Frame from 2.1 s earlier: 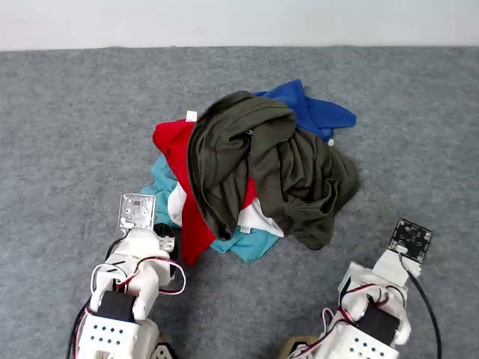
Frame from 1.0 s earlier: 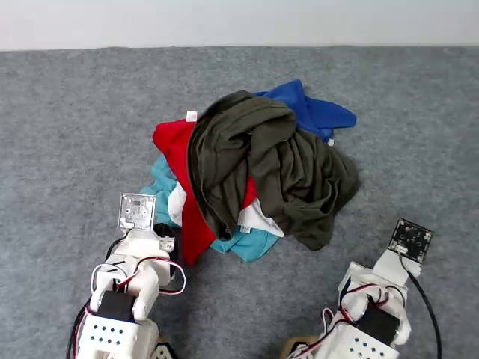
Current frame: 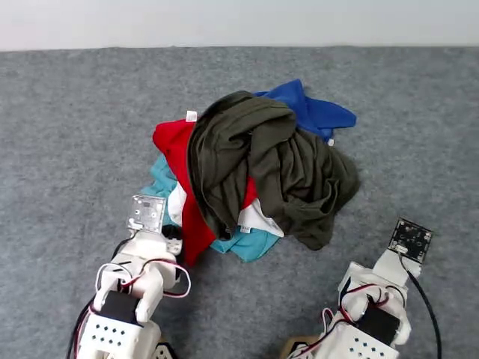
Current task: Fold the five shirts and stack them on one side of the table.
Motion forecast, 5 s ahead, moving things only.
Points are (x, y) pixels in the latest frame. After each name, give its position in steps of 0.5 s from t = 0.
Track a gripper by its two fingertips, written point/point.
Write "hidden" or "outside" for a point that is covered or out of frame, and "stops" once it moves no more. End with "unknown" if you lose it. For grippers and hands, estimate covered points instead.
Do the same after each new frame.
dark olive shirt: (271, 168) (271, 168) (271, 168) (271, 168) (273, 171) (266, 169) (222, 162) (143, 172) (65, 182) (49, 178) (51, 174)
red shirt: (213, 181) (213, 181) (213, 181) (213, 181) (214, 183) (212, 182) (176, 178) (100, 190) (24, 202) (9, 218) (9, 233)
left gripper: (168, 230)/(177, 233) (147, 228)/(154, 232) (170, 190)/(183, 203) (188, 161)/(209, 184) (200, 157)/(217, 178) (194, 154)/(200, 162) (178, 137)/(184, 144) outside outside outside outside

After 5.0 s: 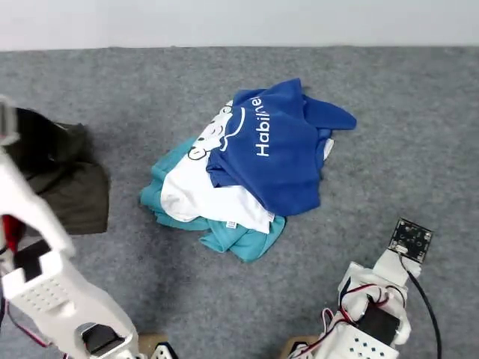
blue printed shirt: (277, 145) (277, 145) (277, 145) (278, 145) (270, 143) (205, 139) (100, 160) (60, 173) (64, 181) stops
white shirt: (232, 174) (232, 174) (232, 174) (233, 174) (231, 170) (182, 161) (80, 194) (30, 223) (19, 242) stops
left gripper: outside (124, 142)/(161, 168) (187, 144)/(219, 172) (203, 155)/(224, 186) (202, 156)/(208, 164) (141, 129)/(147, 136) outside outside outside outside (19, 212)/(28, 215)

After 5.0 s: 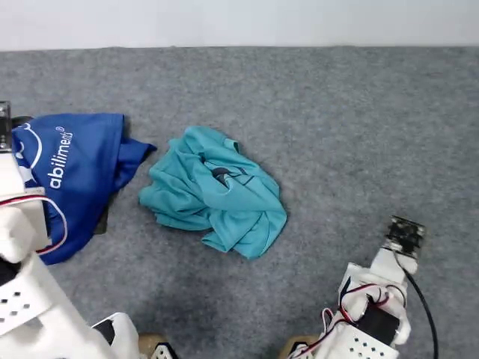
teal shirt: (216, 192) (216, 192) (216, 192) (216, 192) (216, 192) (216, 191) (231, 183) (247, 176) (252, 187) (254, 191) (253, 191)
left gripper: (19, 212)/(28, 215) (9, 228)/(18, 231) (30, 243)/(39, 245) (42, 248)/(51, 250) (43, 248)/(52, 251) (43, 248)/(52, 251) (54, 243)/(67, 247) (65, 238)/(81, 244) (111, 208)/(134, 219) (147, 186)/(172, 202) (179, 170)/(201, 189)
right gripper: (360, 274)/(354, 278) (349, 236)/(341, 239) (301, 229)/(293, 236) (247, 223)/(232, 243) (231, 223)/(214, 244) (242, 212)/(237, 218) (301, 184)/(296, 190) (360, 155)/(355, 161) (351, 183)/(346, 189) (347, 195)/(342, 201) (346, 197)/(341, 203)

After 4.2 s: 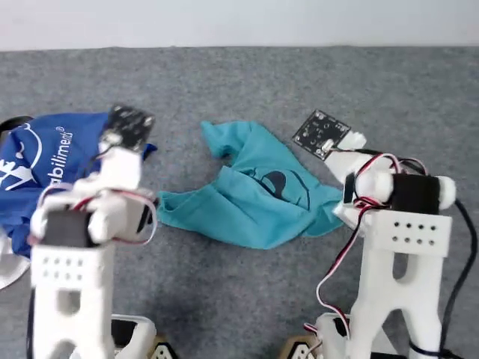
teal shirt: (254, 191) (254, 191) (253, 191) (252, 191) (254, 191) (254, 191) (253, 190) (252, 184) (251, 177) (258, 126) (258, 91)
left gripper: (129, 196)/(155, 209) (160, 180)/(184, 196) (191, 164)/(213, 183) (222, 147)/(242, 171) (214, 134)/(232, 155) (222, 162)/(237, 189) (222, 160)/(236, 181) (217, 143)/(227, 156) (212, 126)/(219, 131) (182, 52)/(190, 58) (110, 11)/(120, 21)
right gripper: (348, 194)/(343, 200) (347, 196)/(342, 202) (346, 197)/(341, 203) (345, 199)/(340, 205) (358, 197)/(353, 203) (358, 197)/(353, 203) (360, 196)/(354, 202) (365, 186)/(360, 192) (370, 177)/(365, 182) (404, 93)/(397, 100) (460, 29)/(440, 39)

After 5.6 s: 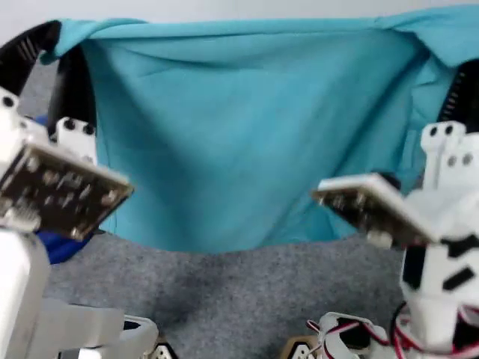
teal shirt: (256, 127) (266, 161) (275, 194) (268, 195) (259, 188) (256, 184) (260, 191) (262, 201) stops
left gripper: (58, 27)/(70, 42) (33, 97)/(49, 114) (100, 132)/(113, 145) (136, 128)/(145, 137) (156, 108)/(163, 114) (163, 99)/(171, 106) (129, 93)/(141, 115) (125, 111)/(142, 137) (126, 132)/(141, 158) (125, 153)/(139, 179) (123, 169)/(137, 197)
right gripper: (478, 49)/(469, 63) (478, 142)/(474, 163) (461, 84)/(451, 118) (402, 71)/(392, 98) (358, 67)/(350, 86) (352, 59)/(343, 77) (385, 42)/(369, 65) (396, 93)/(372, 119) (386, 136)/(366, 162) (367, 173)/(350, 201) (350, 204)/(334, 235)

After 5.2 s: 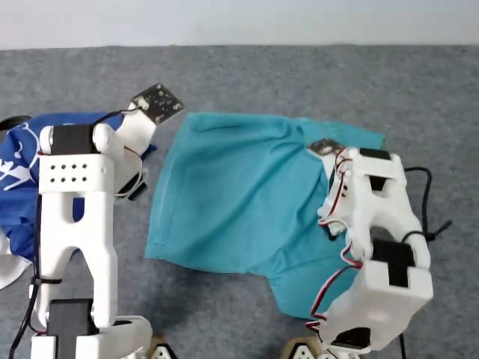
teal shirt: (262, 204) (263, 194) (264, 187) stops
left gripper: (123, 169)/(136, 197) (123, 169)/(136, 197) (123, 169)/(136, 197) (123, 169)/(136, 197) (123, 169)/(136, 197) (123, 168)/(138, 196) (123, 168)/(138, 197) (124, 171)/(139, 200) (137, 196)/(151, 223) (161, 217)/(169, 238) (171, 227)/(177, 237)
right gripper: (347, 208)/(332, 239) (346, 174)/(335, 192) (350, 162)/(338, 184) (354, 185)/(341, 214) (356, 235)/(342, 267) (357, 229)/(343, 255) (357, 238)/(347, 259) (351, 250)/(343, 261) (365, 245)/(358, 254) (369, 247)/(362, 255) (369, 247)/(362, 255)

